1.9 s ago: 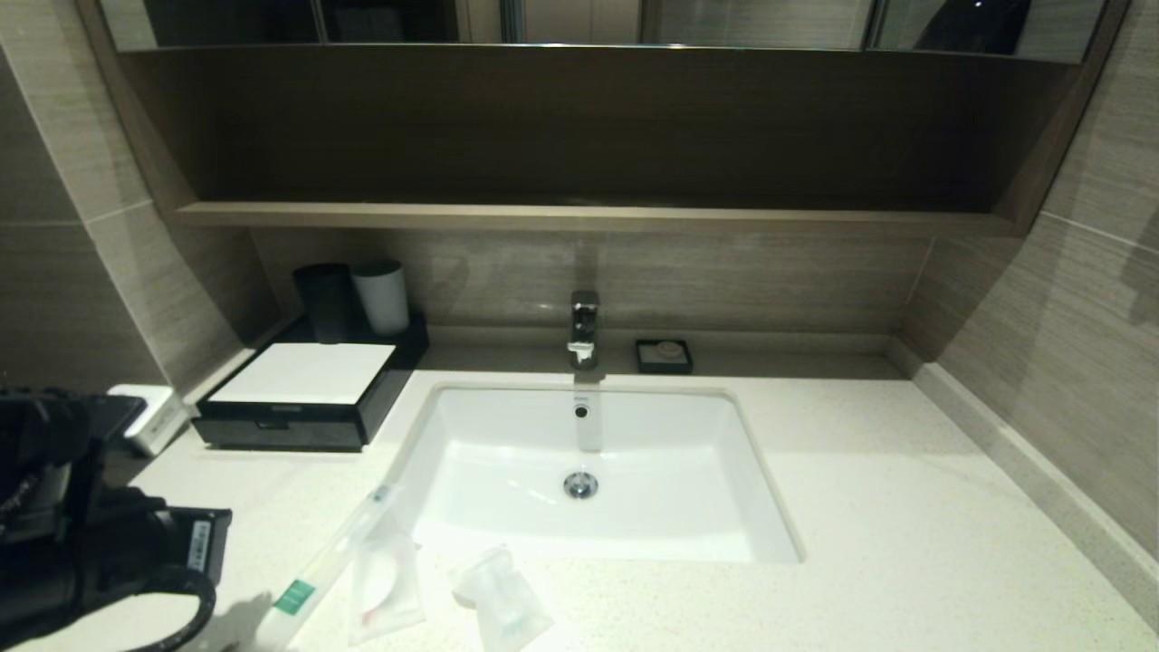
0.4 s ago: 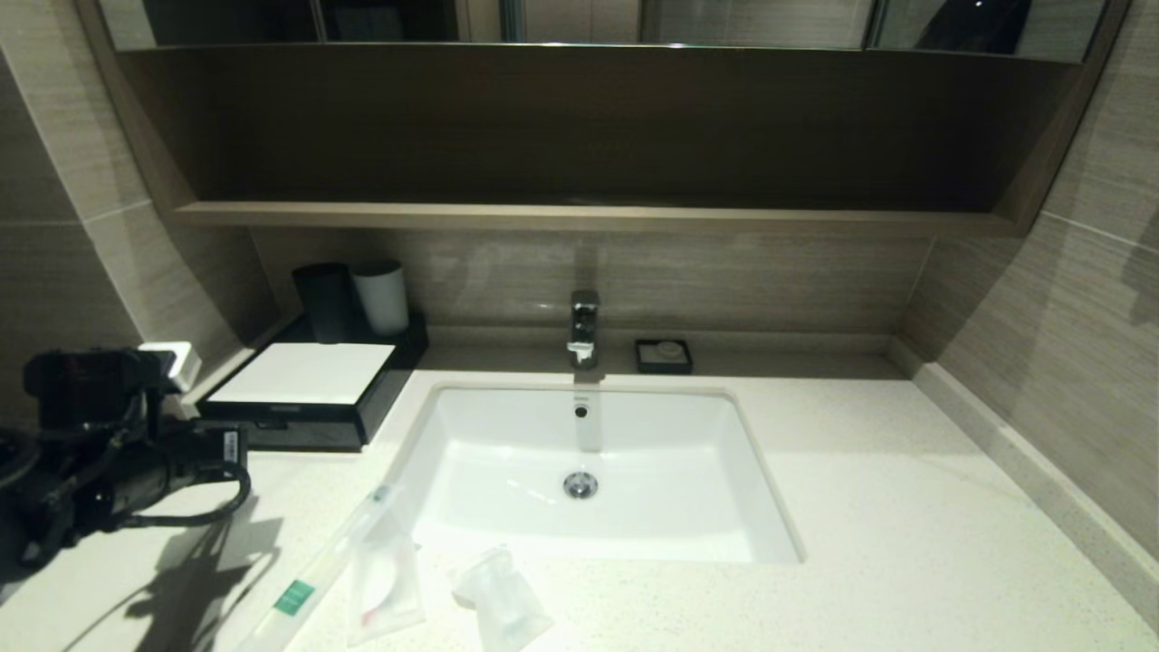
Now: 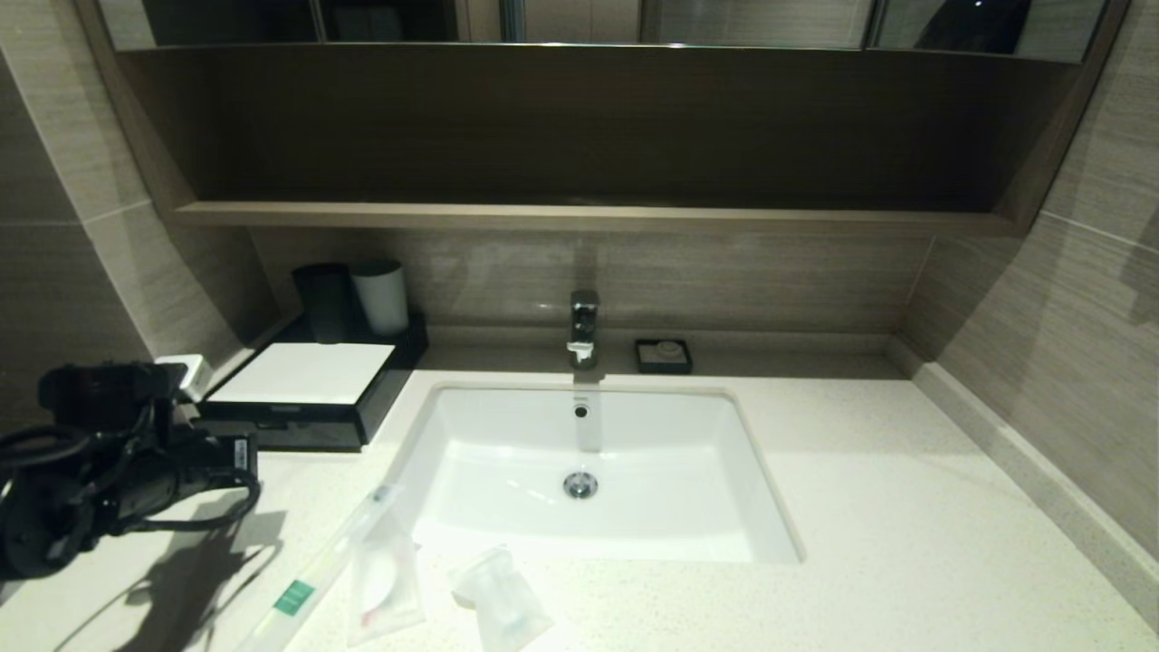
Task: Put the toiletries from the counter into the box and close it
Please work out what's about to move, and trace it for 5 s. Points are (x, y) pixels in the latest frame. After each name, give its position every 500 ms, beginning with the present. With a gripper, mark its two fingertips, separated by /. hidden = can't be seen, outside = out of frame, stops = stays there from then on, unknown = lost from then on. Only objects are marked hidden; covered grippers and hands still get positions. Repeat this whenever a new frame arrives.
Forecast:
robot's left gripper: (239, 449)/(241, 449) (246, 432)/(248, 431) (251, 435)/(253, 434) (255, 433)/(257, 433) (257, 426)/(260, 426) (261, 427)/(263, 427) (264, 426)/(266, 426) stops

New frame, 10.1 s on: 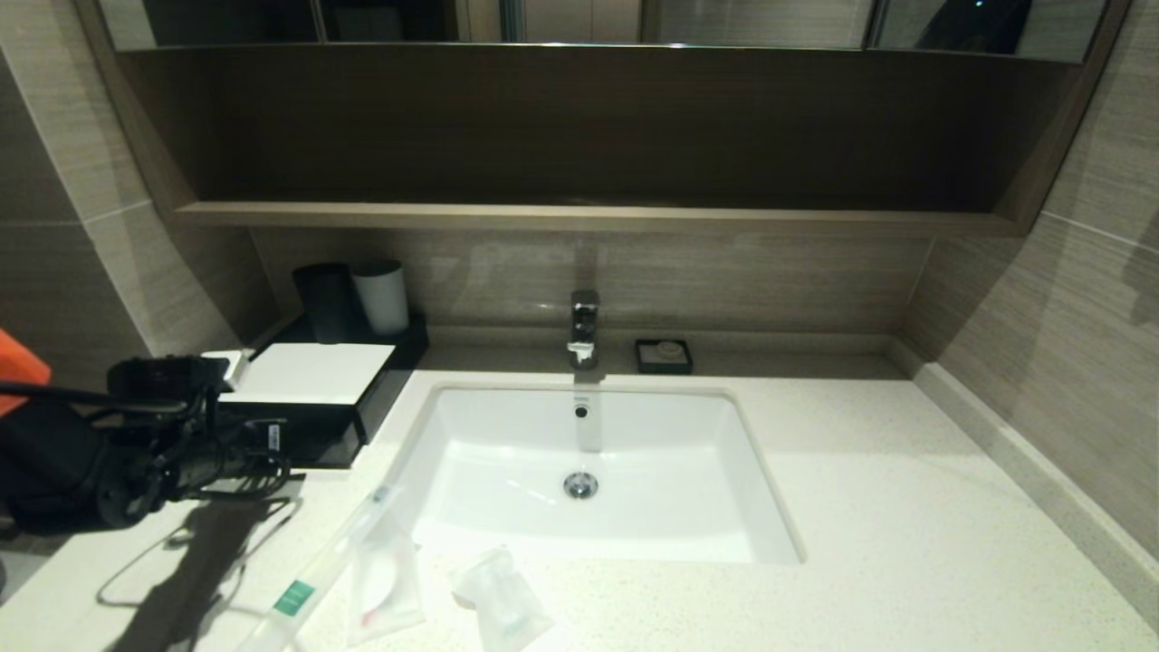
black box drawer: (292, 413) (287, 418) (282, 423) (279, 429) (275, 433) (270, 440) (266, 445) (263, 450) (259, 455) (253, 462) (250, 466)
robot's left gripper: (272, 439)/(275, 439) (269, 442)/(271, 442) (266, 450)/(268, 449) (262, 458)/(264, 458) (259, 462)/(262, 462) (256, 471)/(258, 471) (252, 477)/(254, 477) (247, 483)/(249, 483) (242, 493)/(244, 494) (237, 502)/(240, 503) (235, 505)/(237, 505)

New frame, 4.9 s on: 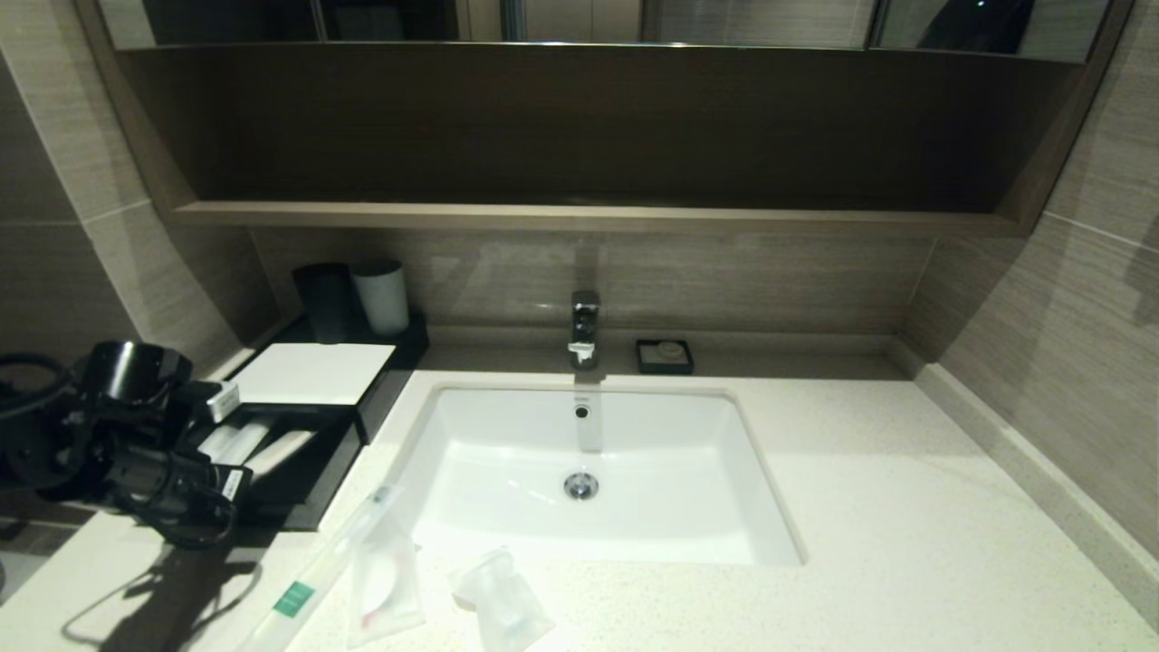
robot's left gripper: (235, 505)/(238, 505) (233, 507)/(235, 507) (231, 500)/(233, 500) (217, 458)/(219, 458) (200, 442)/(202, 442) (214, 474)/(217, 474) (240, 514)/(242, 515) (249, 556)/(251, 557) (222, 581)/(259, 607) (214, 590)/(273, 636) (213, 595)/(281, 649)

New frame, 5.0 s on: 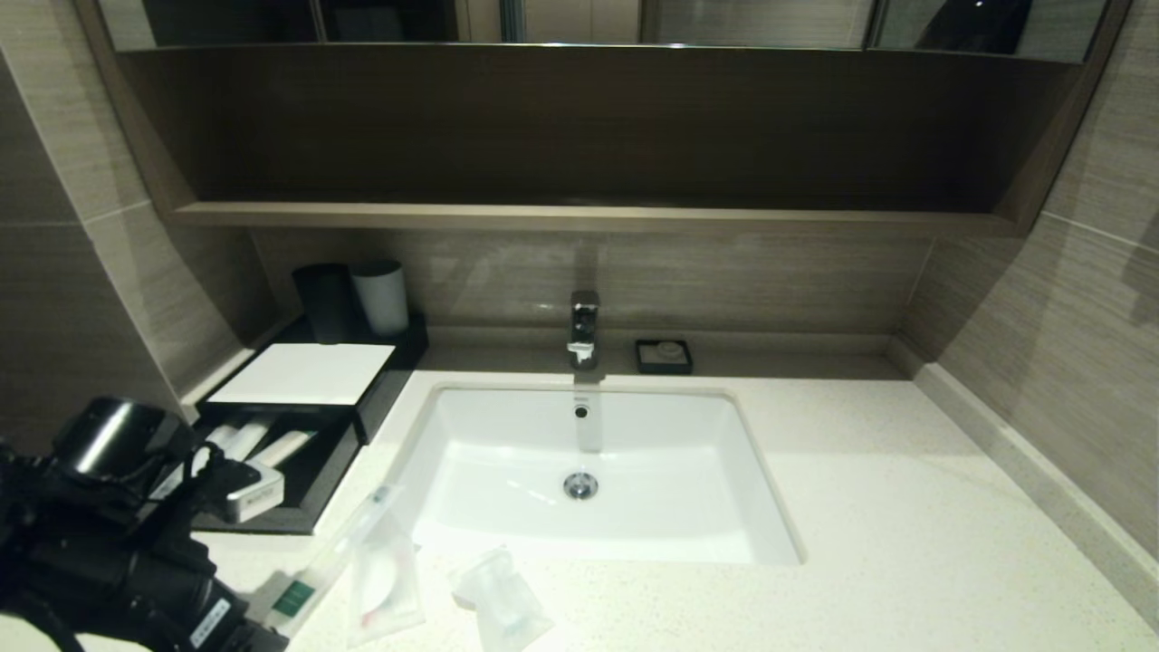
robot's left gripper: (213, 595)/(281, 649) (215, 600)/outside (221, 604)/outside (225, 607)/outside (227, 610)/outside (226, 612)/outside (227, 615)/outside (230, 618)/outside (257, 639)/(266, 648) (259, 640)/(261, 641) (258, 619)/(259, 620)

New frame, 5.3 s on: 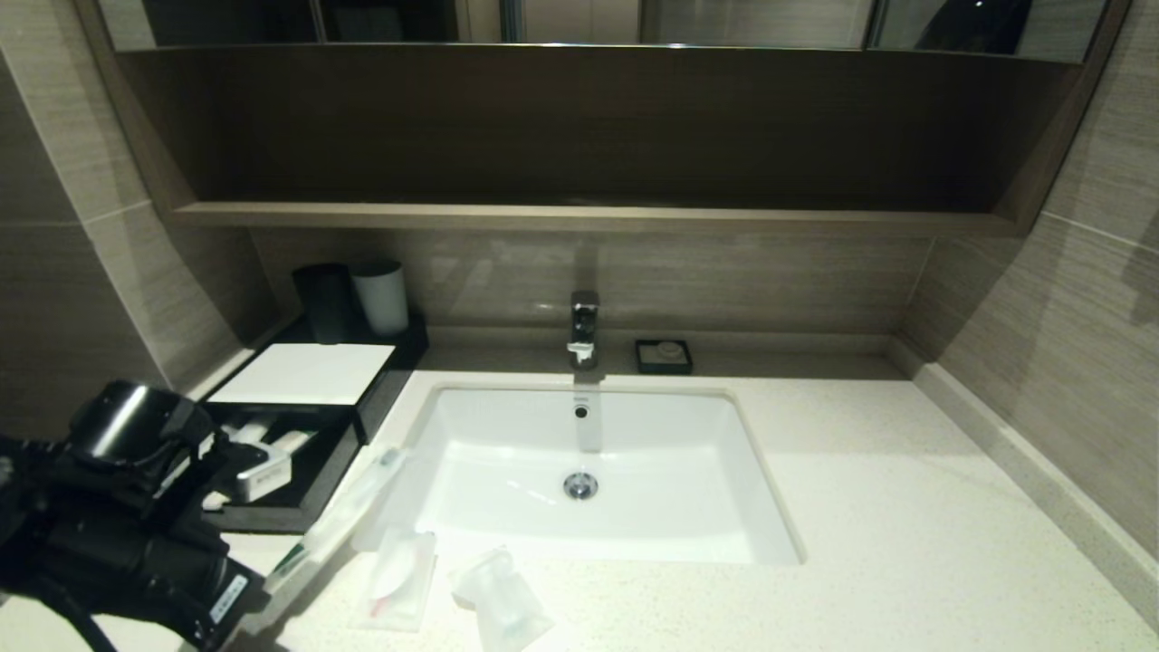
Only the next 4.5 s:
long toothbrush packet with green label: (326, 531) (267, 475) (209, 420) (185, 442) (193, 456) (206, 465) (214, 467) (221, 464) (228, 463) (233, 462)
robot's left gripper: (257, 599)/(259, 600) (248, 551)/(250, 552) (162, 494)/(164, 494) (122, 515)/(124, 516) (127, 527)/(129, 527) (142, 525)/(145, 525) (151, 528)/(153, 528) (168, 514)/(170, 514) (181, 508)/(183, 508) (193, 504)/(195, 504)

